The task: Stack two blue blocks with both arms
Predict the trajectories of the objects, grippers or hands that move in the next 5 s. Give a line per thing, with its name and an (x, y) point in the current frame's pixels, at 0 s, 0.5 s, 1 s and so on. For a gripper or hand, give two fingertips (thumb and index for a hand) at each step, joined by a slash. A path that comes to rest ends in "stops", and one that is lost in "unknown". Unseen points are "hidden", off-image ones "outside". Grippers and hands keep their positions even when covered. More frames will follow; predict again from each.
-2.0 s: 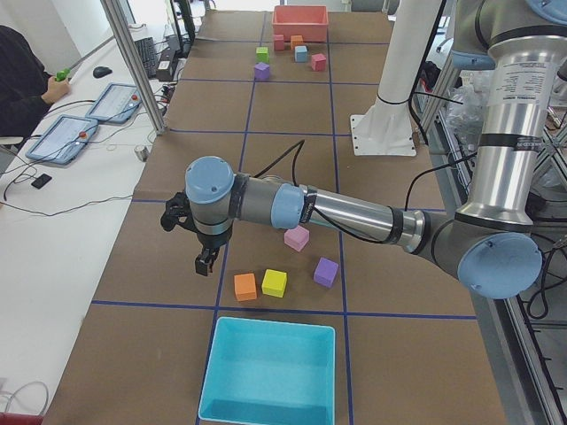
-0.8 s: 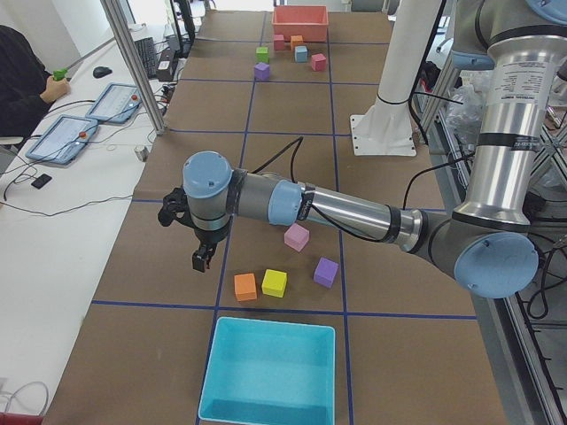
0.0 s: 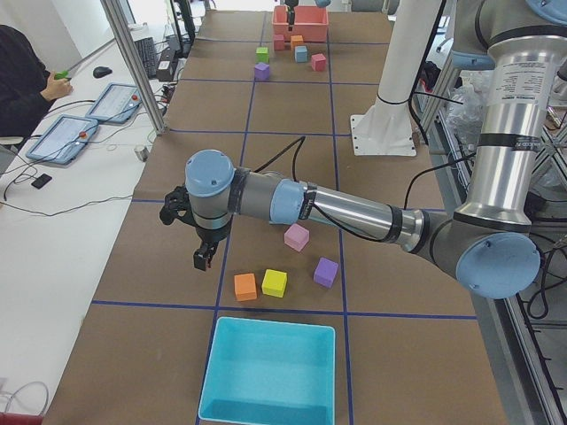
human hand: (66, 80)/(72, 84) (44, 58)/(47, 58) (22, 36)/(22, 31) (10, 24)/(8, 16) (7, 23)/(6, 16) (5, 22)/(3, 15) (12, 29)/(11, 23) (34, 50)/(35, 49) (57, 71)/(60, 74) (67, 81)/(72, 86) (67, 81)/(72, 86)
robot's right gripper: (293, 32)/(291, 25) (294, 42)/(293, 34) (298, 48)/(298, 40) (302, 50)/(302, 42) (304, 52)/(303, 44) (304, 54)/(303, 45) (305, 57)/(303, 48) (304, 57)/(303, 49) stops

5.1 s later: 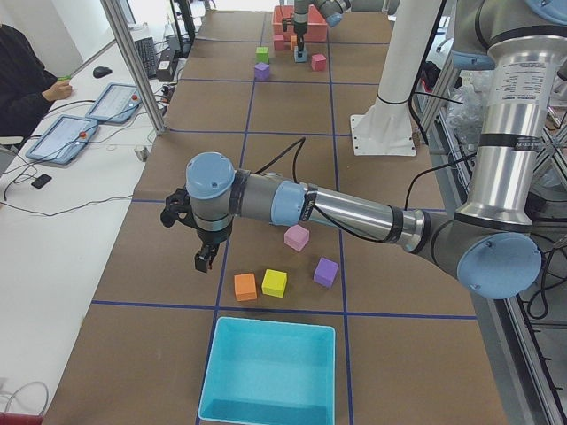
light blue block: (301, 54) (286, 51) (284, 69) (285, 90) (285, 110) (285, 118) (285, 126) (283, 130) stops
robot's left gripper: (208, 266)/(223, 236) (208, 266)/(223, 236) (209, 266)/(224, 236) (210, 268)/(224, 238) (210, 269)/(224, 239) (210, 270)/(224, 239) (210, 270)/(224, 239) (210, 270)/(224, 240) (207, 253)/(218, 223) (220, 225)/(227, 200) (240, 216)/(245, 194)
robot's right gripper: (302, 58)/(301, 53) (288, 54)/(288, 50) (270, 66)/(271, 60) (276, 91)/(277, 84) (286, 116)/(287, 108) (290, 128)/(290, 120) (286, 134)/(286, 126) (281, 133)/(283, 125) (267, 118)/(270, 107) (256, 73)/(258, 64) (260, 36)/(262, 29)

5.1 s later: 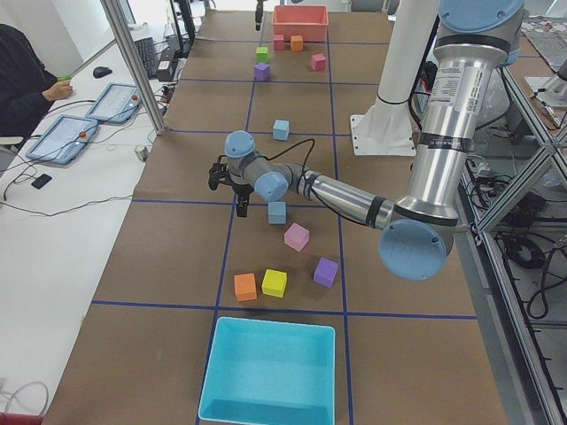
light blue block: (277, 212) (277, 212) (277, 212) (277, 212) (277, 212) (276, 205) (272, 191) (269, 176) (268, 157) (270, 130) (274, 118)
robot's left gripper: (243, 215)/(248, 194) (260, 213)/(262, 192) (266, 221)/(267, 200) (269, 221)/(270, 200) (273, 221)/(273, 201) (274, 222)/(275, 203) (274, 220)/(275, 207) (270, 204)/(271, 193) (262, 157)/(263, 147) (266, 132)/(267, 122) (272, 122)/(274, 114)

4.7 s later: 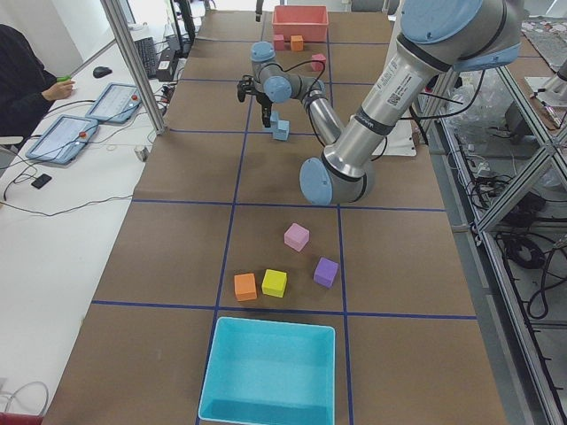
robot's left gripper: (267, 128)/(268, 118) (273, 121)/(275, 112) (275, 118)/(277, 110) (275, 121)/(277, 113) (276, 125)/(278, 116) (276, 124)/(278, 116) (278, 124)/(280, 117) (278, 124)/(281, 115) (278, 123)/(281, 110) (261, 114)/(267, 99) (223, 156)/(235, 138)
robot's right gripper: (261, 23)/(263, 16) (261, 22)/(263, 15) (261, 3)/outside outside outside stops

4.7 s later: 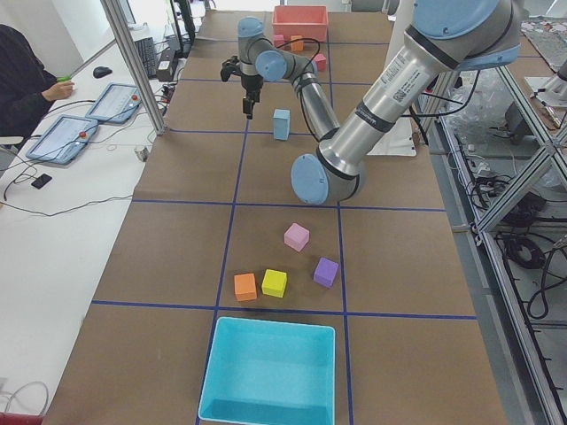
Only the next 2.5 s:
robot's left gripper: (250, 119)/(257, 104) (215, 178)/(229, 159) (202, 243)/(218, 217) (196, 286)/(213, 257) (195, 303)/(211, 272) (194, 303)/(211, 272)

